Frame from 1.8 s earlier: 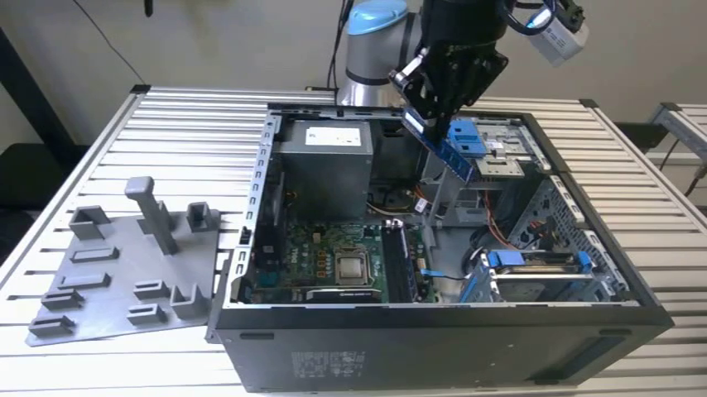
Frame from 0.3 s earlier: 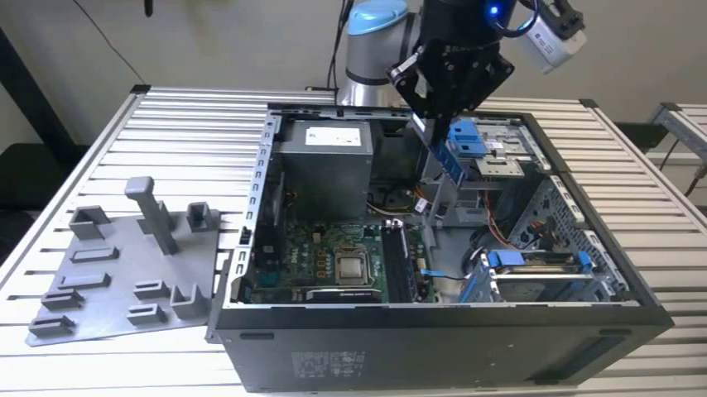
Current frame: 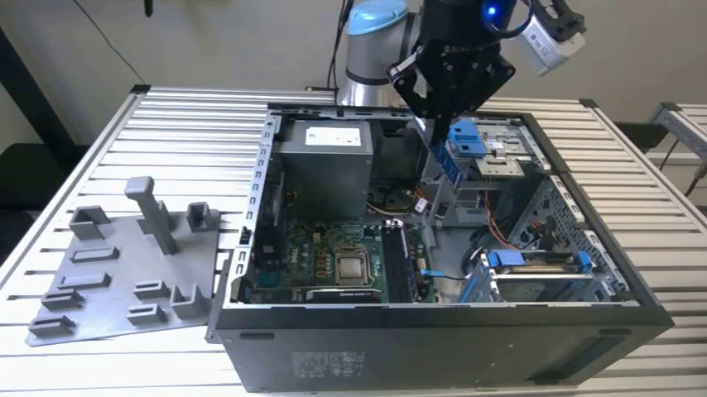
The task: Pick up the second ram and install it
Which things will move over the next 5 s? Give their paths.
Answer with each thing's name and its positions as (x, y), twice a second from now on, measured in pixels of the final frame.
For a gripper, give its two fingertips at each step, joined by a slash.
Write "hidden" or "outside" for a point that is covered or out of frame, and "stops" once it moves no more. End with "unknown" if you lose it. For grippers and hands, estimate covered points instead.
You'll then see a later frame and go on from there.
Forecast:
blue RAM stick: (437, 149) (437, 150) (437, 151) (436, 152) (436, 152) (436, 153) (434, 154) (435, 160) (435, 166) (435, 173) (435, 177)
gripper: (442, 119)/(439, 120) (442, 120)/(439, 121) (443, 121)/(439, 122) (443, 122)/(439, 123) (442, 123)/(439, 123) (442, 123)/(439, 123) (441, 124)/(437, 124) (441, 127)/(438, 127) (443, 133)/(439, 133) (442, 140)/(439, 140) (442, 145)/(438, 145)

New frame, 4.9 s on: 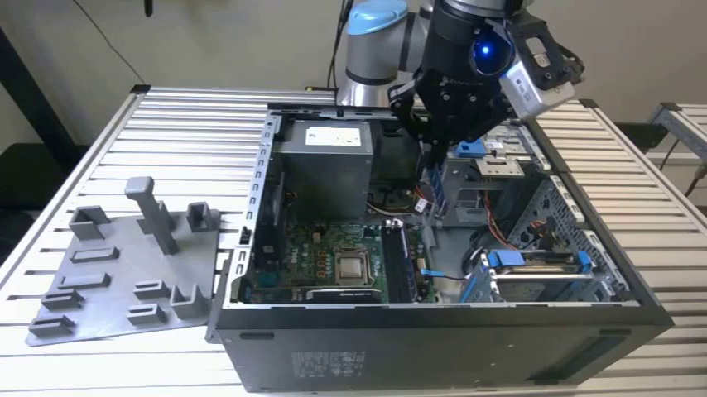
blue RAM stick: (435, 176) (435, 177) (435, 178) (434, 181) (433, 184) (432, 186) (431, 190) (431, 192) (430, 195) stops
gripper: (442, 144)/(438, 144) (442, 146)/(438, 146) (442, 146)/(438, 146) (441, 148)/(438, 149) (440, 151)/(437, 152) (440, 154)/(436, 154) (439, 157)/(436, 157) (438, 160)/(435, 160) (438, 162)/(435, 162) stops

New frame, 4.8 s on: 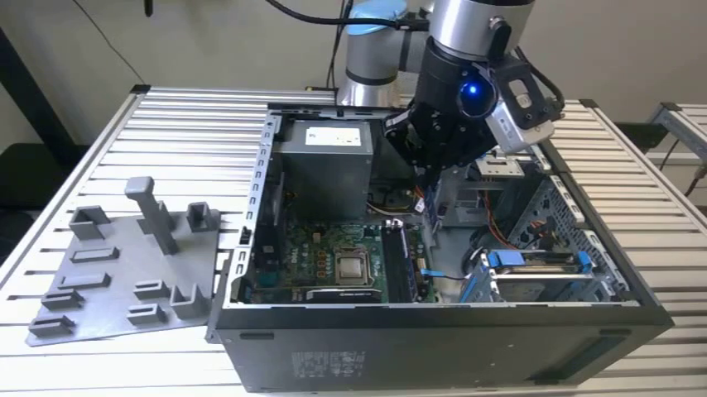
blue RAM stick: (430, 200) (429, 202) (428, 205) (427, 208) (425, 211) (424, 215) (422, 218) (420, 221) (417, 226) (413, 232) (409, 238)
gripper: (437, 166)/(434, 166) (437, 168)/(433, 168) (436, 170)/(433, 170) (435, 174)/(432, 174) (435, 176)/(431, 176) (434, 179)/(431, 179) (432, 183)/(429, 184) (432, 188)/(429, 188) (428, 192)/(425, 192) (424, 197)/(421, 197) (420, 202)/(417, 202)

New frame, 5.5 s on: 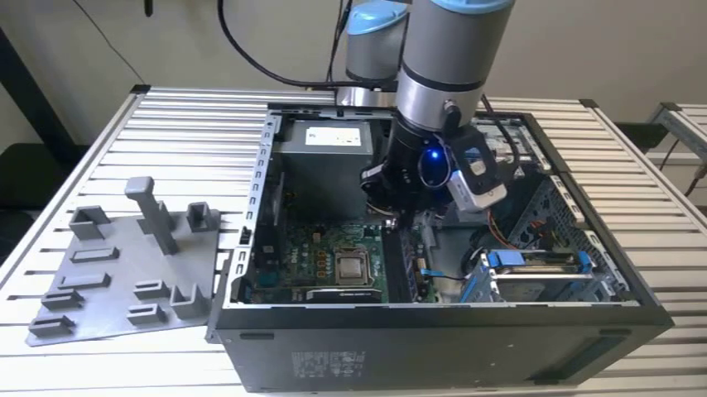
blue RAM stick: (404, 244) (402, 248) (400, 251) (399, 254) (398, 256) (398, 258) (397, 260) stops
gripper: (415, 206)/(412, 206) (414, 210)/(411, 211) (411, 215)/(409, 215) (410, 218)/(407, 218) (409, 222)/(407, 222) (409, 226)/(406, 226) (409, 227)/(406, 227) (409, 229)/(406, 229) stops

